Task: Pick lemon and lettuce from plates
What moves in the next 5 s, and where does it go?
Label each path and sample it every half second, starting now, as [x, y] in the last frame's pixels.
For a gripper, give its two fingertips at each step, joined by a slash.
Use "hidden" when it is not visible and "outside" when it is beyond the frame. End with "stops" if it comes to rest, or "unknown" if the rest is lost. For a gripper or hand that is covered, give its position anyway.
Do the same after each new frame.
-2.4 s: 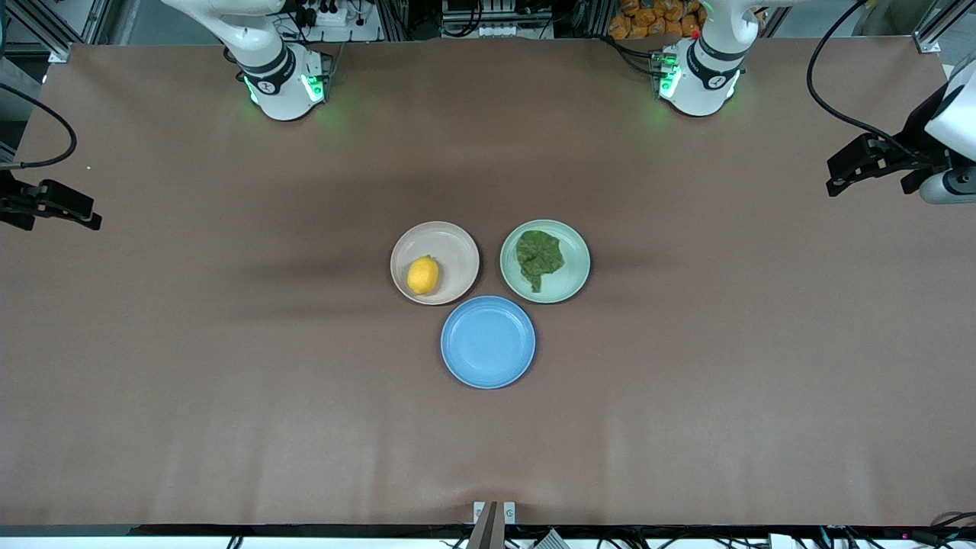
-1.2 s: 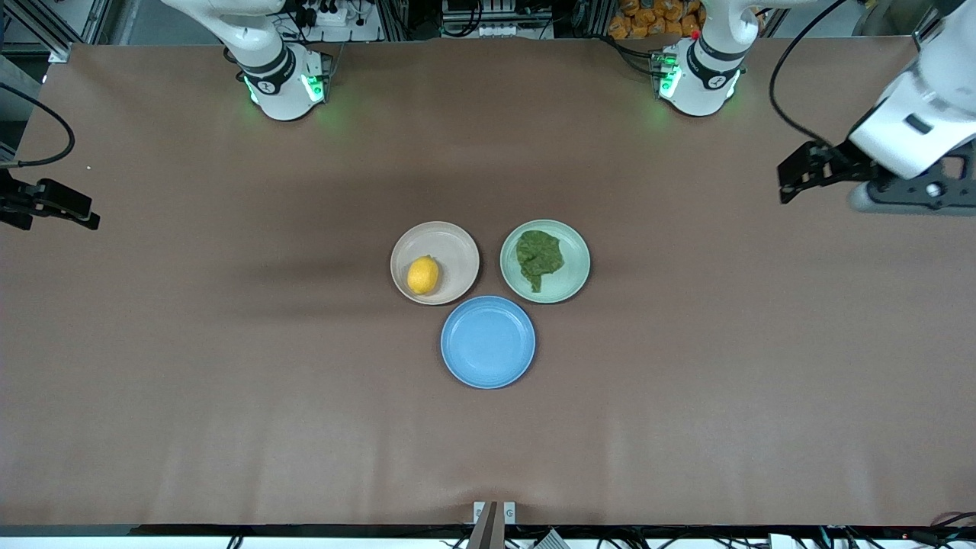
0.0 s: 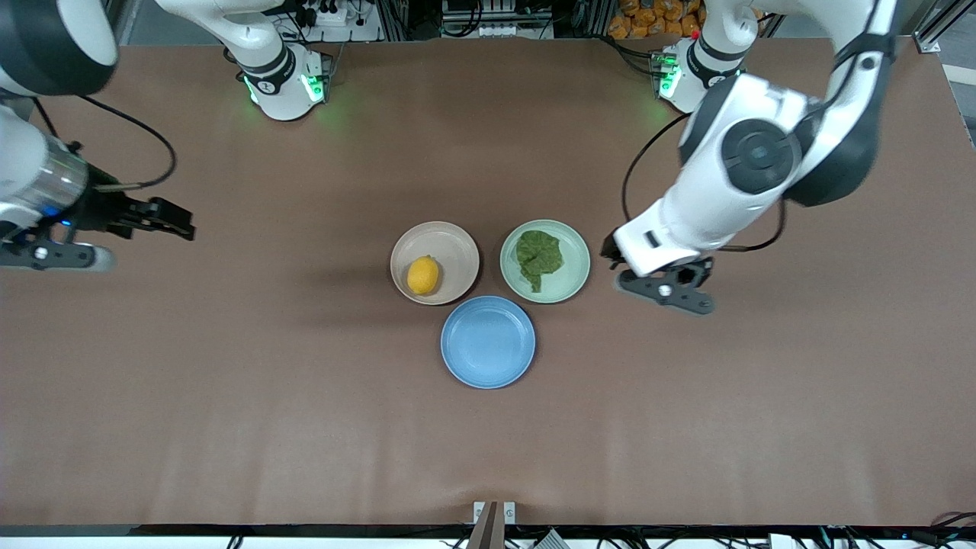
green lettuce leaf: [538, 258] [538, 258] hidden hidden hidden hidden hidden hidden [551, 267] [592, 285] [644, 299]
robot's left gripper: [614, 265]/[666, 282] [564, 264]/[609, 283] [533, 258]/[575, 269] [521, 254]/[562, 258] [517, 256]/[556, 257] [518, 256]/[556, 256] [527, 258]/[544, 258] [532, 260]/[534, 260] [544, 260]/[546, 260] [589, 280]/[591, 280] [648, 301]/[650, 301]
robot's right gripper: [136, 233]/[192, 234] [199, 240]/[252, 242] [270, 255]/[319, 263] [315, 262]/[360, 277] [353, 271]/[395, 288] [381, 271]/[420, 287] [397, 275]/[435, 291] [404, 271]/[441, 286] [406, 269]/[442, 283] [410, 272]/[446, 285] [414, 274]/[449, 287]

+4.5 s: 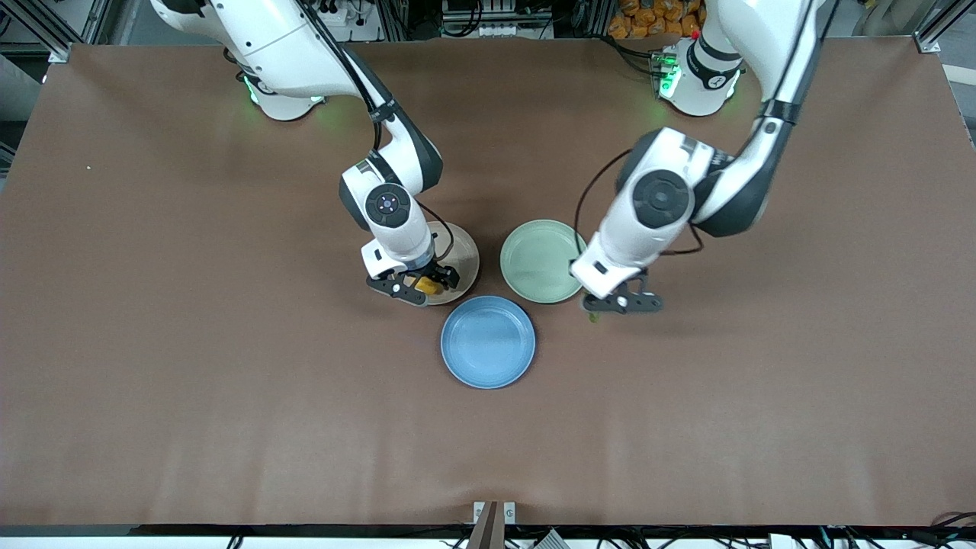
yellow lemon: [427, 279] [428, 280] [429, 282] [410, 282] [374, 278] [321, 265] [252, 244] [186, 227] [144, 227] [149, 227] [161, 230]
green lettuce leaf: [596, 287] [650, 301] [693, 311] [715, 320] [714, 323] stops
robot's left gripper: [594, 282]/[596, 282] [654, 302]/[656, 302] [692, 310]/[694, 310] [718, 318]/[720, 319] [709, 325]/[715, 325] [704, 335]/[742, 339] [732, 332]/[784, 336] [762, 320]/[819, 322] [767, 307]/[825, 304] [782, 295]/[842, 291] [789, 285]/[851, 281]
robot's right gripper: [410, 273]/[446, 285] [415, 274]/[449, 287] [418, 280]/[443, 289] [406, 278]/[429, 286] [365, 270]/[391, 276] [316, 261]/[345, 265] [244, 240]/[276, 239] [181, 224]/[214, 221] [145, 227]/[179, 223] [147, 231]/[181, 227] [160, 232]/[193, 229]

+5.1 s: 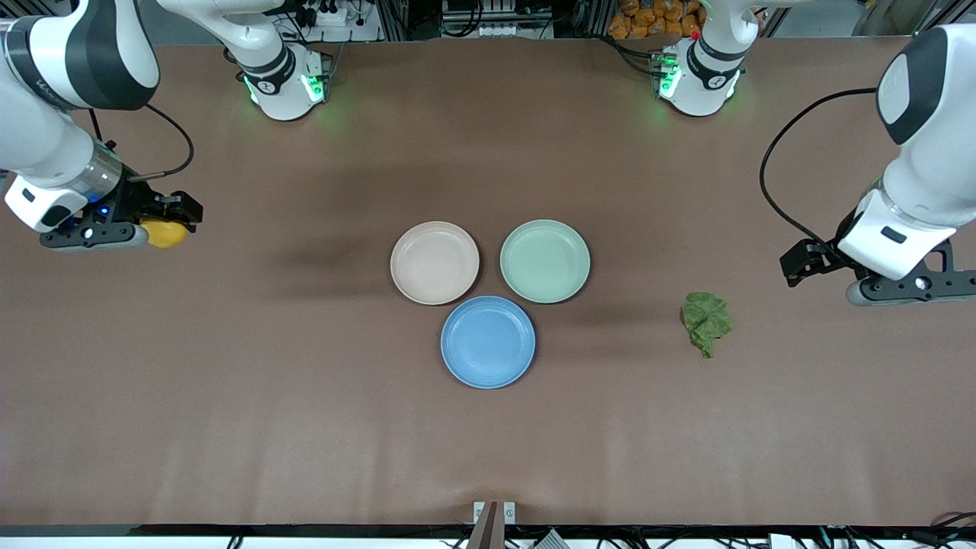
yellow lemon: [165, 230] [167, 236] [178, 250] [190, 264] [203, 272] [222, 280] [226, 280] stops
robot's left gripper: [792, 282]/[854, 278] [800, 260]/[865, 255] [800, 238]/[865, 237] [809, 218]/[871, 220] [809, 212]/[871, 217] [793, 209]/[853, 212] [807, 203]/[871, 203] [817, 191]/[883, 191] stops
robot's right gripper: [163, 232]/[195, 229] [166, 238]/[197, 235] [176, 253]/[205, 251] [183, 265]/[211, 262] [198, 272]/[224, 268] [217, 280]/[242, 277] [222, 285]/[252, 281] [210, 284]/[248, 278] [192, 283]/[231, 279] [160, 285]/[203, 283] [125, 276]/[174, 274]

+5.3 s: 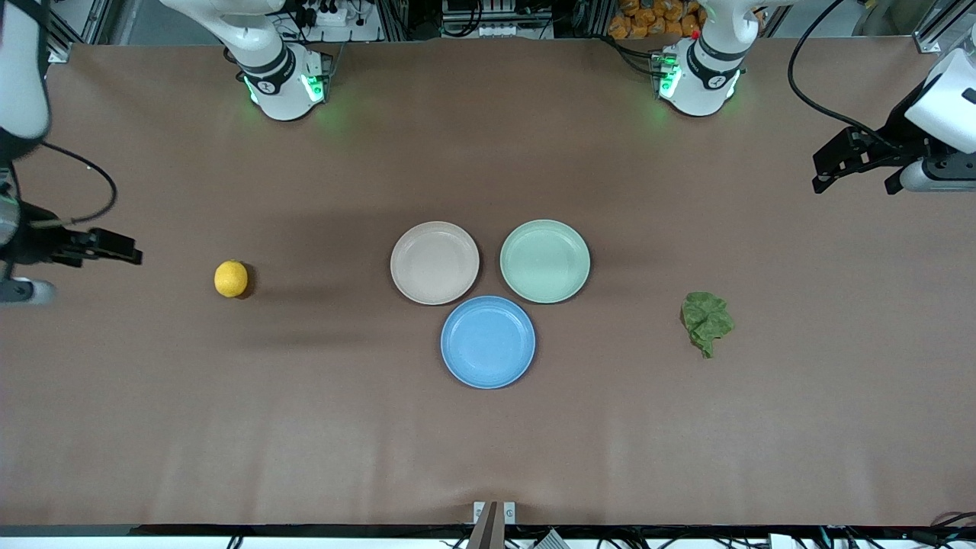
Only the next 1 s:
robot's right gripper: [87, 262]/[141, 260] [44, 216]/[102, 215] [43, 198]/[102, 196]

